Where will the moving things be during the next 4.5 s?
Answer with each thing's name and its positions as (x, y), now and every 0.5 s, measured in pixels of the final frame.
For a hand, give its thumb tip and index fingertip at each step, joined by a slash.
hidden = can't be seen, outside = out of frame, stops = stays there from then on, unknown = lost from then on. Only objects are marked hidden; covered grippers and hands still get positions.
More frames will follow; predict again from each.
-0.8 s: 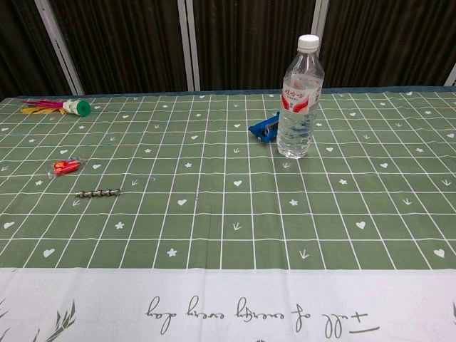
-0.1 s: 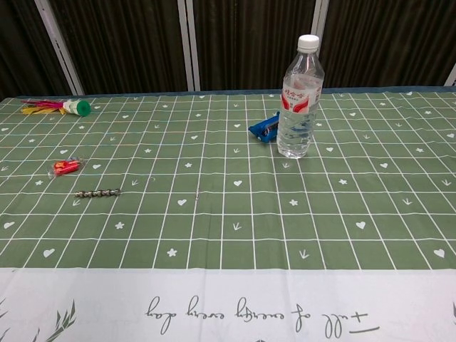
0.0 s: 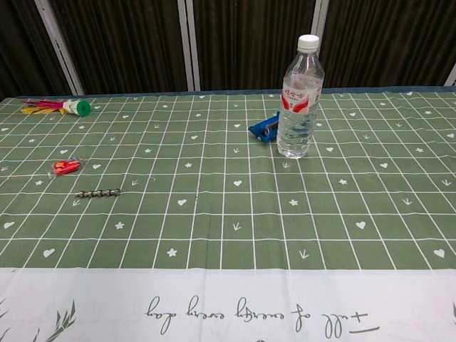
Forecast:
silver metal drill bit: (98, 193) (98, 193) (98, 193) (98, 193) (98, 193) (99, 182) (108, 164) (141, 144) (160, 152) (175, 167)
left robot hand: outside outside (60, 191)/(65, 179) (71, 194)/(76, 185) (77, 199)/(81, 191) (80, 182)/(84, 175) (90, 157)/(93, 150) (124, 133)/(129, 127) (147, 140)/(151, 135) (160, 155)/(164, 150)

